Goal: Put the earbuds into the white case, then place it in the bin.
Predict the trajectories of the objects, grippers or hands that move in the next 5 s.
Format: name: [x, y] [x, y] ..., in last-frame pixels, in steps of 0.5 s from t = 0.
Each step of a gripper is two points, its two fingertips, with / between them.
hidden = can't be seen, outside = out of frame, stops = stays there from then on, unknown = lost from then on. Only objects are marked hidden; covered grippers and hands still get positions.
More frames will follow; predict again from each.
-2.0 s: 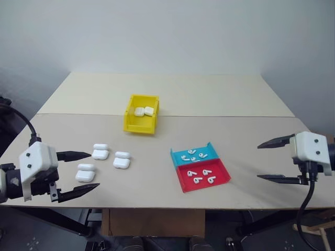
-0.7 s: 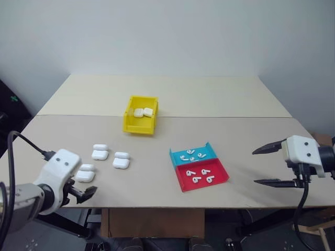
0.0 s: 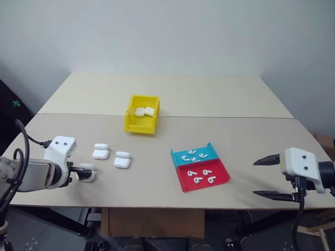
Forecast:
white earbud case: [86, 173] [88, 172] [86, 172] [101, 162] [143, 136] [149, 157] [141, 170] stops
left gripper: [69, 168]/[92, 174] [79, 173]/[98, 174] [77, 173]/[96, 175] [93, 163]/[110, 168] [138, 133]/[152, 146] [144, 150]/[158, 169] [136, 164]/[151, 183] stops
right gripper: [253, 164]/[252, 192] [252, 166]/[251, 193] [252, 166]/[250, 194] [250, 163]/[250, 191] [245, 153]/[250, 182] [220, 168]/[234, 196] [208, 165]/[219, 188] [207, 172]/[217, 187] [206, 176]/[215, 187] [209, 178]/[214, 185] [210, 177]/[213, 182]

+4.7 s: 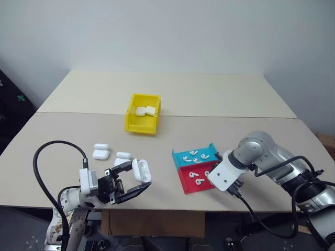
white earbud case: [141, 170] [142, 170] [142, 170] [143, 170] [143, 171] [143, 171] [143, 171] [144, 169] [149, 157] [164, 140] [170, 140]
white earbud: [209, 173] [209, 173] [209, 173] [209, 173] [209, 173] hidden hidden hidden [206, 143] [196, 105] [184, 119]
left gripper: [137, 164]/[151, 183] [137, 163]/[151, 182] [137, 163]/[151, 182] [138, 163]/[152, 182] [138, 164]/[152, 182] [138, 165]/[152, 183] [138, 165]/[152, 182] [139, 163]/[153, 181] [144, 151]/[159, 170] [158, 136]/[175, 155] [165, 136]/[181, 155]
right gripper: [210, 179]/[214, 184] [210, 176]/[213, 181] [210, 174]/[213, 179] [207, 168]/[212, 176] [205, 167]/[211, 177] [204, 168]/[210, 177] [205, 170]/[209, 176] [206, 168]/[209, 173] [204, 140]/[205, 147] [192, 100]/[190, 111] [180, 114]/[179, 125]

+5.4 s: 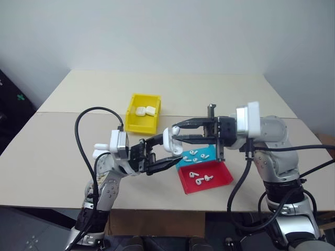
white earbud case: [173, 141] [173, 143] [173, 146] [169, 151] [162, 161] [148, 175] [150, 173] [152, 173] stops
white earbud: [175, 131] [176, 133] [177, 142] [172, 145] [165, 155] [151, 169] [152, 167] [154, 167] stops
left gripper: [167, 137]/[183, 157] [169, 138]/[184, 158] [169, 141]/[183, 161] [165, 145]/[178, 166] [158, 154]/[170, 175] [143, 167]/[156, 189] [146, 166]/[159, 186] [148, 166]/[160, 186] [148, 166]/[161, 186] stops
right gripper: [172, 126]/[172, 137] [173, 128]/[173, 139] [174, 125]/[174, 149] [179, 127]/[179, 149] [189, 124]/[190, 143] [194, 137]/[199, 150] [191, 143]/[197, 152] [188, 147]/[194, 153] stops

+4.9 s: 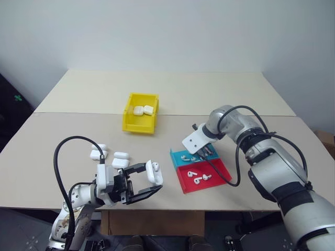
white earbud case: [154, 173] [155, 172] [162, 141] [185, 128] [185, 130] [184, 132] [184, 132] [185, 134] [186, 134] [197, 131] [197, 131]
white earbud: [156, 167] [157, 166] [164, 135] [187, 123] [187, 125] [186, 127] [187, 127] [187, 128] [188, 129] [199, 127] hidden
white earbud: hidden [191, 151] [203, 92] [210, 98] [191, 123] [189, 129] [191, 132] [190, 135] [190, 138] [201, 135] hidden
left gripper: [150, 166]/[163, 186] [151, 164]/[163, 184] [157, 136]/[172, 153] [180, 124]/[195, 142] [180, 127]/[194, 145] [180, 129]/[194, 146] [180, 129]/[194, 147] [180, 130]/[194, 149] [182, 130]/[194, 149] [192, 127]/[205, 144] [192, 127]/[204, 144]
right gripper: [189, 149]/[192, 154] [189, 147]/[192, 153] [203, 88]/[199, 97] [214, 97]/[206, 102] [193, 119]/[187, 128] [192, 125]/[186, 133] [193, 129]/[187, 136] [193, 131]/[187, 140] [190, 129]/[185, 141] [187, 108]/[186, 110] [177, 127]/[176, 130]

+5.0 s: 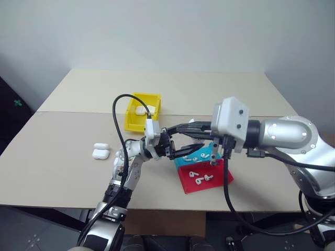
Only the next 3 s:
white earbud case: [197, 131] [194, 132] [171, 101] [143, 102] [141, 119] stops
left gripper: [192, 127]/[204, 144] [189, 125]/[200, 144] [163, 98]/[178, 108] [136, 101]/[150, 107] [131, 107]/[154, 109] [119, 130]/[132, 147] [101, 149]/[110, 174]
right gripper: [177, 127]/[176, 130] [186, 127]/[184, 130] [214, 107]/[212, 109] [209, 127]/[207, 128] [208, 133]/[207, 135] [239, 148]/[238, 150] [258, 157]/[257, 159]

